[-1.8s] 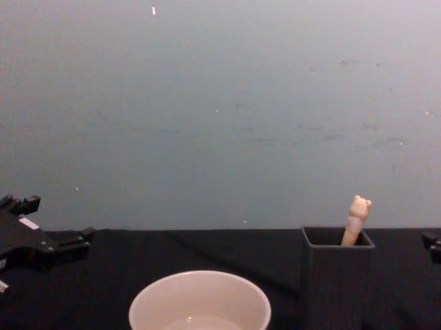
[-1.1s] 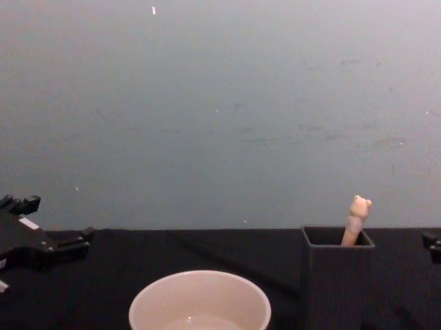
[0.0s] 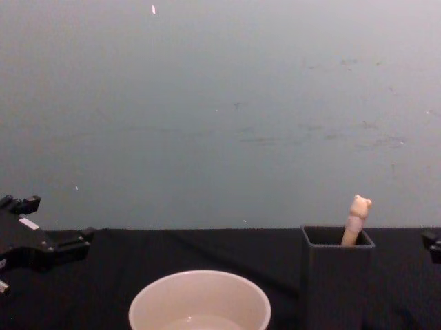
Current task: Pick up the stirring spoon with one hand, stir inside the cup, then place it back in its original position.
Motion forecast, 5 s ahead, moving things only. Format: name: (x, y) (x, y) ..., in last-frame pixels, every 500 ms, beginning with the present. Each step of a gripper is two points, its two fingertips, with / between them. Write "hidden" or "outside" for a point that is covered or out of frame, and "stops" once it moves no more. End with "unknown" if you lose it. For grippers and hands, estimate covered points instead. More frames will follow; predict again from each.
metal spoon with bear handle: (341, 269) (341, 269) (341, 269) (341, 269) (341, 269) (341, 269) (341, 269) (340, 264) (340, 249) (345, 180) (311, 137)
robot's right gripper: (431, 239)/outside (429, 237)/outside (393, 216)/outside (345, 213)/(392, 201) (325, 214)/(370, 206) (324, 214)/(369, 206) (331, 213)/(360, 208) (343, 211)/(353, 209) (338, 194)/(348, 192) (346, 126)/(356, 122) (328, 55)/(338, 51)

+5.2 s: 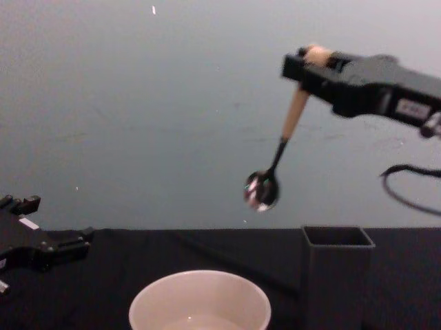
metal spoon with bear handle: (287, 130) (229, 202) (209, 255) (205, 272) (220, 281) (228, 280) (223, 276) (218, 271) (230, 274) (221, 297) (194, 292)
robot's right gripper: (291, 65)/(301, 60) (224, 139)/(233, 131) (196, 201)/(205, 191) (184, 226)/(193, 215) (209, 227)/(217, 216) (217, 235)/(225, 224) (180, 238)/(190, 226) (198, 219)/(208, 209) (219, 221)/(229, 211) (214, 239)/(223, 227) (175, 239)/(185, 228)

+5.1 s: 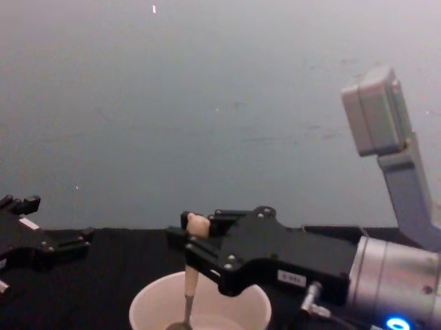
metal spoon with bear handle: (189, 289) (211, 272) (230, 274) (228, 294) (204, 299) (209, 292) (222, 288) (232, 284) (237, 284) (216, 295) (193, 290)
robot's right gripper: (176, 234)/(186, 223) (200, 218)/(210, 209) (215, 223)/(225, 214) (223, 232)/(233, 221) (178, 242)/(189, 232) (195, 232)/(205, 223) (210, 230)/(220, 221) (223, 227)/(233, 218) (232, 224)/(242, 215) (204, 237)/(214, 226) (171, 226)/(182, 216)

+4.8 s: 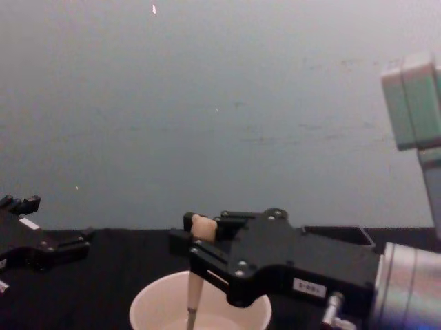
metal spoon with bear handle: (192, 301) (194, 274) (212, 270) (215, 262) (218, 254) (255, 155) (319, 113) (338, 137) (347, 162) (342, 192) (339, 226)
robot's right gripper: (178, 238)/(189, 226) (179, 217)/(190, 208) (199, 214)/(209, 205) (197, 216)/(208, 207) (206, 196)/(216, 187) (251, 88)/(262, 83) (317, 51)/(329, 45) (344, 83)/(355, 78) (343, 99)/(354, 94) (332, 139)/(342, 136) (329, 173)/(340, 170)

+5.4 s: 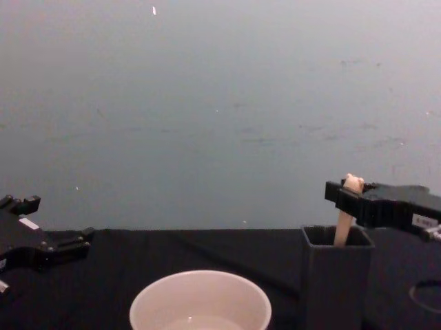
metal spoon with bear handle: (338, 253) (337, 263) (337, 268) (340, 269) stops
robot's right gripper: (333, 190)/(344, 188) (334, 203)/(345, 201) (333, 206)/(344, 203) (321, 206)/(352, 200) (313, 206)/(362, 196) (374, 102)/(430, 97) (395, 224)/outside (385, 258)/(439, 240) stops

